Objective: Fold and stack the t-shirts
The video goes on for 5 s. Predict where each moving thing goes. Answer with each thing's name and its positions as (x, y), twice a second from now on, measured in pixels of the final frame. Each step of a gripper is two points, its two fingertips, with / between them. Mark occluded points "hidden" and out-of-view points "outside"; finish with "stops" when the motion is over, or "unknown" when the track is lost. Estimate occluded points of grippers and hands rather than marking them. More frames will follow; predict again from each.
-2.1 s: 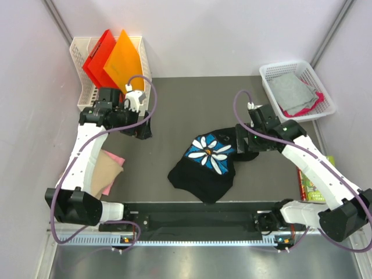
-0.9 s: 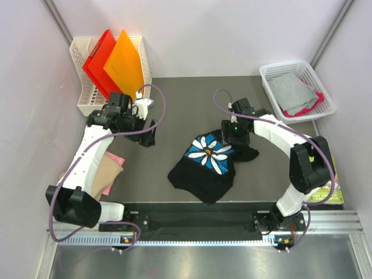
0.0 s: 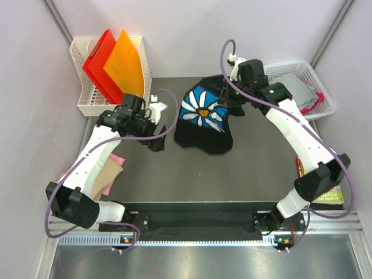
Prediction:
black t-shirt with daisy print: (206, 115) (218, 139) (214, 168) (214, 170) (213, 161) (197, 160) (177, 171) (188, 172) stops
robot's left gripper: (149, 138)/(164, 148) (156, 140)/(172, 151) (156, 137)/(172, 148) (155, 136)/(172, 146) (154, 136)/(170, 147) (137, 134)/(155, 142) (135, 138)/(152, 146) (135, 138)/(151, 146) (134, 138)/(150, 146) (132, 137)/(149, 145) (130, 136)/(147, 144)
robot's right gripper: (220, 102)/(220, 102) (228, 140)/(228, 140) (216, 171)/(230, 165) (220, 165)/(232, 161) (218, 157)/(218, 157) (170, 120)/(170, 120) (182, 144)/(182, 144) (213, 141)/(227, 138) (212, 131)/(234, 129) (207, 132)/(229, 129) (204, 132)/(227, 129)

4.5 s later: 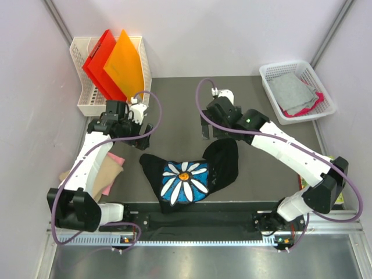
robot's left gripper: (132, 137)/(149, 145) (130, 136)/(147, 143) (130, 136)/(148, 143) (130, 140)/(147, 148) (129, 141)/(147, 150) (129, 142)/(146, 151) (129, 141)/(147, 149) (135, 153)/(151, 160) (140, 159)/(155, 165) (149, 158)/(151, 159) (150, 156)/(150, 156)
robot's right gripper: (206, 132)/(229, 129) (204, 132)/(227, 129) (202, 133)/(225, 129) (202, 136)/(224, 132) (200, 136)/(222, 132) (200, 136)/(221, 132) (217, 134)/(240, 131) (222, 143)/(243, 140) (219, 144)/(236, 141) (219, 143)/(228, 142) (221, 149)/(228, 148)

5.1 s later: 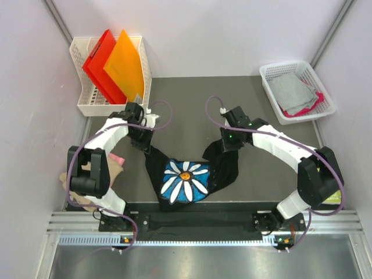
black t-shirt with daisy print: (192, 173) (190, 167) (196, 170) (193, 144) (188, 110) (186, 142) (185, 163) stops
robot's left gripper: (149, 152)/(149, 152) (140, 112)/(140, 112) (132, 128)/(132, 128) (131, 114)/(131, 114) (127, 69)/(127, 69) (131, 133)/(131, 133) (126, 137)/(138, 151) (137, 134)/(146, 141) (139, 115)/(151, 123) (143, 120)/(152, 126) (148, 125)/(148, 125)
robot's right gripper: (224, 150)/(226, 150) (224, 129)/(224, 129) (241, 155)/(241, 155) (239, 137)/(239, 137) (239, 96)/(239, 96) (237, 145)/(243, 144) (224, 156)/(245, 154) (244, 134)/(263, 136) (241, 138)/(258, 139) (241, 136)/(256, 137) (244, 138)/(259, 139)

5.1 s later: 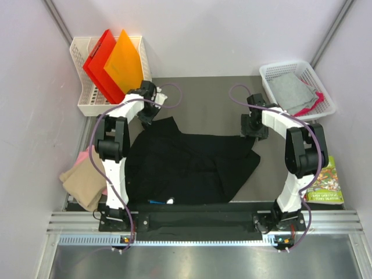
black t-shirt with daisy print: (185, 165) (185, 157) (191, 120) (187, 100) (191, 101) (190, 113) (198, 130) (194, 111) (189, 108) (196, 152) (202, 163)
robot's left gripper: (148, 125)/(148, 125) (142, 105)/(142, 105) (128, 80)/(128, 80) (101, 43)/(101, 43) (69, 34)/(69, 34) (49, 38)/(49, 38) (71, 54)/(71, 54) (113, 51)/(113, 51) (62, 52)/(62, 52) (52, 74)/(52, 74) (123, 96)/(123, 96)
robot's right gripper: (245, 139)/(259, 139) (246, 129)/(246, 129) (253, 95)/(253, 95) (263, 85)/(263, 85) (276, 75)/(276, 75) (297, 89)/(297, 89) (292, 99)/(292, 99) (269, 85)/(269, 85) (301, 104)/(301, 104) (312, 123)/(312, 123) (265, 108)/(265, 108)

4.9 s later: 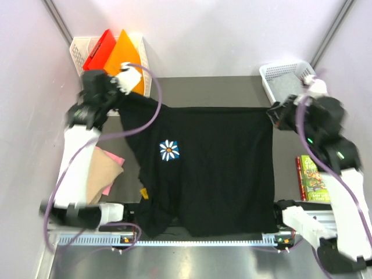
black t-shirt with daisy print: (202, 166) (201, 151) (198, 148) (196, 148) (196, 151) (197, 156) (197, 161) stops
robot's left gripper: (115, 93)/(115, 93) (132, 82)/(132, 82) (137, 69)/(137, 69) (142, 87)/(142, 87) (138, 85)/(138, 85) (131, 126)/(131, 126) (138, 146)/(141, 150) (141, 144)/(143, 148) (143, 127)/(148, 132) (142, 129)/(150, 135) (139, 136)/(140, 136)
robot's right gripper: (271, 109)/(271, 109) (258, 101)/(258, 101) (254, 111)/(254, 111) (256, 111)/(256, 111) (258, 109)/(258, 109) (258, 127)/(261, 128) (255, 130)/(267, 132) (249, 128)/(258, 130) (246, 129)/(253, 131) (246, 128)/(251, 130) (247, 130)/(249, 130)

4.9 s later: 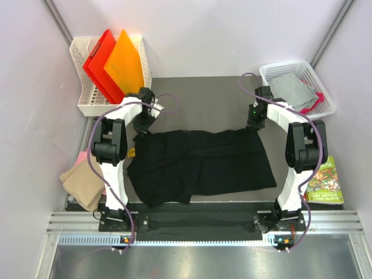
black t-shirt with daisy print: (197, 164) (191, 159) (187, 155) stops
robot's left gripper: (141, 136)/(141, 136) (126, 133)/(126, 133) (123, 116)/(133, 121) (129, 121)/(143, 134) (136, 129)/(148, 141) (135, 128)/(148, 141) (134, 131)/(146, 144) (131, 130)/(144, 142) (135, 135)/(147, 149) (137, 159)/(145, 175) (137, 160)/(144, 176)
robot's right gripper: (247, 129)/(250, 130) (246, 129)/(246, 129) (255, 121)/(256, 122) (242, 111)/(251, 112) (234, 131)/(240, 131) (237, 137)/(242, 137) (240, 146)/(246, 147) (244, 159)/(250, 160) (238, 141)/(247, 142) (242, 151)/(252, 151) (242, 151)/(251, 152)

